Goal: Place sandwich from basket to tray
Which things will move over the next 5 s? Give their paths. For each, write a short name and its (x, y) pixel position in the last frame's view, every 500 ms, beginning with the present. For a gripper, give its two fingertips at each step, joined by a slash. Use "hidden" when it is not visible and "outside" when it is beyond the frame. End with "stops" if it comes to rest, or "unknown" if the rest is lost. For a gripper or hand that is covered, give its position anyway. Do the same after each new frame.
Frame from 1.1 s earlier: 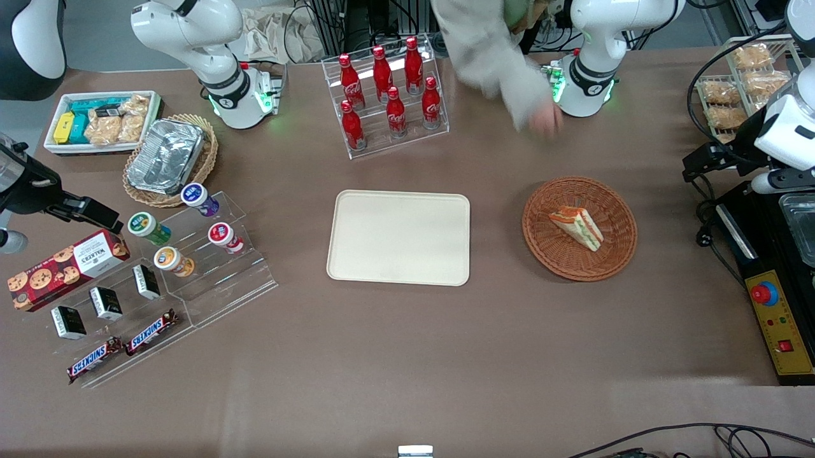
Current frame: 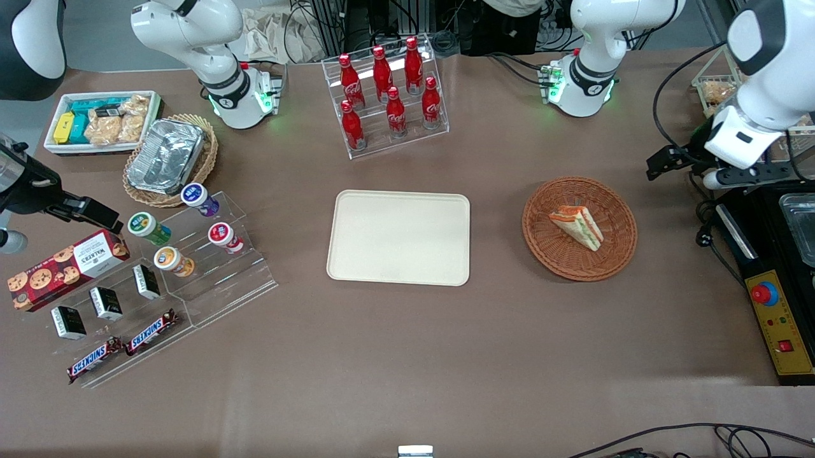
wrapped triangular sandwich: (578, 228) (578, 228) (578, 228) (578, 228) (579, 227) (584, 223) (602, 214) (626, 204) (609, 202) (549, 208) (483, 225)
gripper: (651, 176)/(691, 171) (621, 195)/(651, 176) (585, 227)/(607, 204) (572, 234)/(592, 211) (572, 230)/(587, 211) (579, 224)/(586, 216) (600, 215)/(604, 210) (633, 194)/(638, 190) (613, 190)/(621, 188) (541, 184)/(549, 183) (466, 207)/(473, 208)

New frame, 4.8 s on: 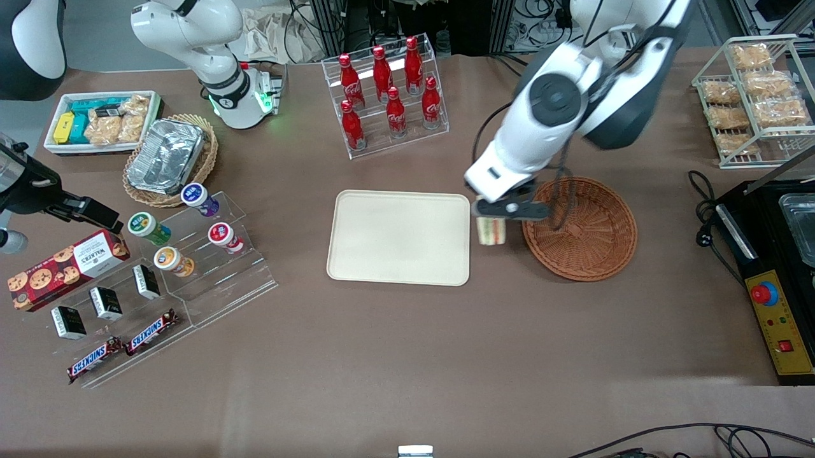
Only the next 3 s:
wrapped triangular sandwich: (490, 221) (467, 234) (444, 246) stops
gripper: (485, 199)/(492, 199) (446, 223)/(452, 224) (442, 231)/(447, 232) (437, 237)/(464, 238) (484, 233)/(523, 228) (562, 224)/(608, 220) (657, 209)/(710, 209)

